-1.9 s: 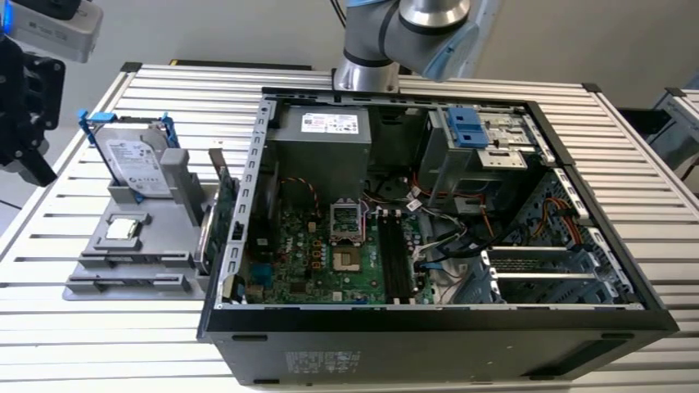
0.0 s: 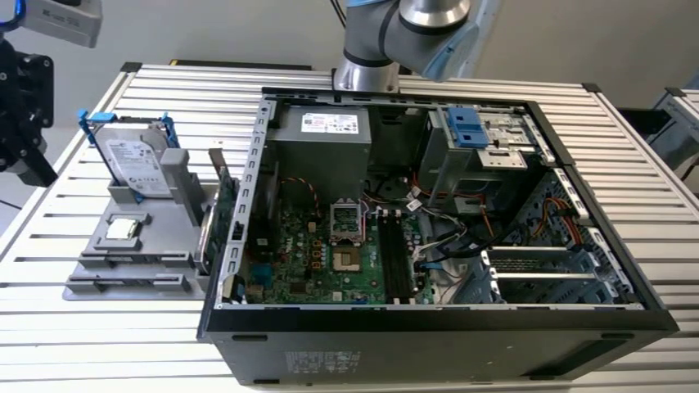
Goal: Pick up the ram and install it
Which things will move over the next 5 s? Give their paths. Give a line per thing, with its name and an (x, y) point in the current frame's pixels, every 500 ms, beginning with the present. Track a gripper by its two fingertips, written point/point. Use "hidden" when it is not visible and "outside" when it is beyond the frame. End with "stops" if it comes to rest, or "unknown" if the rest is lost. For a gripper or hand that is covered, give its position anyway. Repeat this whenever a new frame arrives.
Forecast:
gripper: (44, 180)/(44, 180) (44, 180)/(44, 180) (44, 181)/(44, 181) (44, 181)/(44, 181) (44, 181)/(44, 181) (44, 181)/(44, 181) (44, 181)/(44, 181) (47, 165)/(34, 192) (52, 139)/(17, 209) stops

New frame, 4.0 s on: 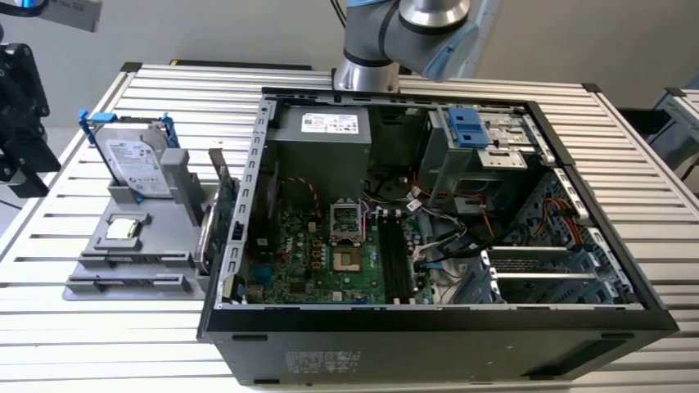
gripper: (52, 139)/(17, 209) (52, 139)/(17, 209) (52, 139)/(17, 209) (54, 139)/(15, 210) (57, 139)/(15, 210) (60, 139)/(15, 209) (62, 139)/(17, 208) (65, 139)/(21, 208) stops

